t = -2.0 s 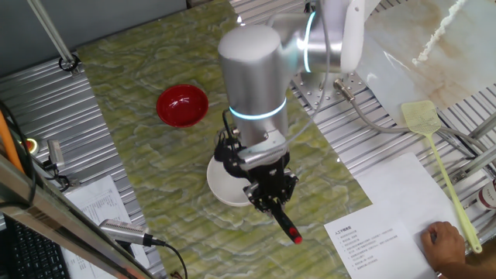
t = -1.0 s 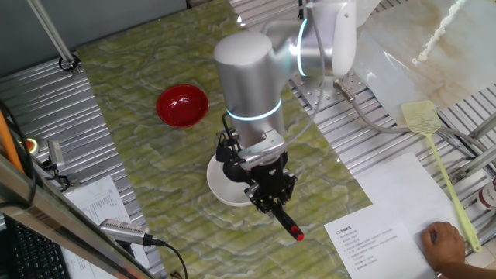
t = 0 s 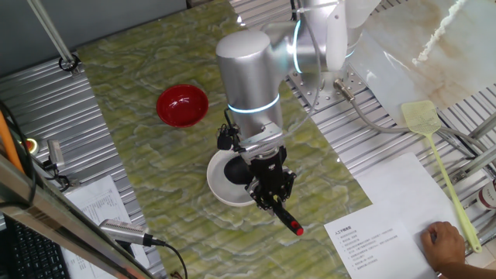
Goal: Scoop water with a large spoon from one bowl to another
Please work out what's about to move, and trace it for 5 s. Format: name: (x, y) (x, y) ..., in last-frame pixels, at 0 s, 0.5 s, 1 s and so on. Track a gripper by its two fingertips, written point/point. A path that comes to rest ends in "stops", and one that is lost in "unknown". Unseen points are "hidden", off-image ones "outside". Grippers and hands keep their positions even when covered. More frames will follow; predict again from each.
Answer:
black ladle with red-tipped handle: (263, 195) (264, 195) (265, 195) (266, 195) (268, 193) (271, 190) (272, 191) (274, 190) stops
gripper: (281, 208)/(275, 211) (284, 206)/(277, 210) (285, 207)/(278, 211) (285, 207)/(278, 211) (287, 205)/(280, 209) (290, 200)/(283, 204) (290, 204)/(283, 207) (293, 203)/(286, 207) (295, 200)/(288, 204) stops

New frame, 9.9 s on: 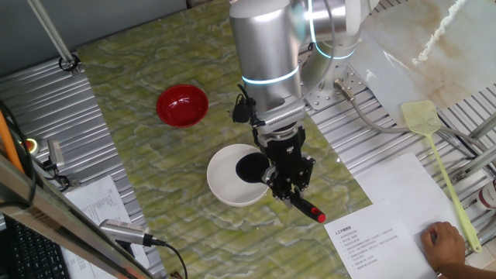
black ladle with red-tipped handle: (280, 188) (280, 188) (278, 185) (275, 182) (272, 179) (266, 175) (262, 170) stops
gripper: (298, 198)/(292, 202) (298, 198)/(291, 202) (298, 198)/(291, 202) (294, 195)/(287, 199) (290, 189)/(283, 193) (284, 186)/(277, 190) (280, 180)/(274, 184) stops

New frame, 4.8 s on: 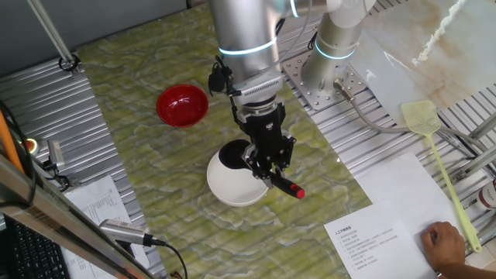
black ladle with red-tipped handle: (260, 169) (260, 169) (258, 167) (256, 162) (252, 157) (247, 151) (244, 147) (240, 142) (236, 137) (234, 133) (234, 133)
gripper: (279, 179)/(272, 183) (279, 179)/(272, 183) (277, 178)/(270, 182) (275, 171)/(268, 175) (270, 167)/(263, 170) (266, 160)/(259, 163) (262, 156)/(255, 160) (258, 149)/(251, 153) (254, 143)/(248, 147) stops

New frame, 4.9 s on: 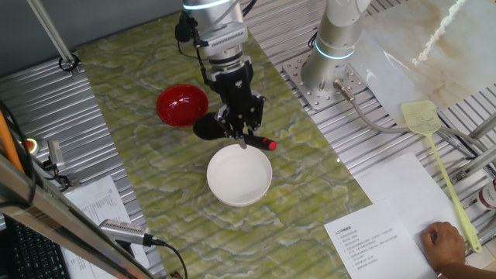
black ladle with red-tipped handle: (234, 133) (234, 133) (234, 133) (233, 132) (230, 129) (227, 125) (224, 121) (220, 118) (216, 115) (213, 111) (212, 109)
gripper: (252, 141)/(246, 145) (252, 141)/(246, 145) (253, 141)/(246, 144) (252, 141)/(245, 144) (248, 136)/(242, 140) (244, 131)/(238, 135) (242, 128)/(235, 132) (237, 123)/(231, 127) (234, 120)/(228, 124) (231, 116)/(225, 120) (230, 115)/(223, 119)

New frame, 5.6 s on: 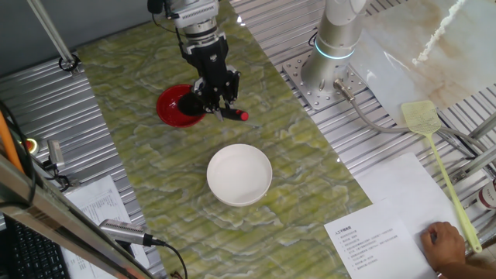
black ladle with red-tipped handle: (212, 109) (210, 107) (208, 105) (204, 102) (196, 99) stops
gripper: (229, 115)/(223, 119) (229, 116)/(223, 119) (227, 112)/(220, 116) (220, 108)/(214, 112) (214, 104)/(208, 108) (210, 106)/(204, 109) (209, 106)/(204, 110) (212, 104)/(206, 107) stops

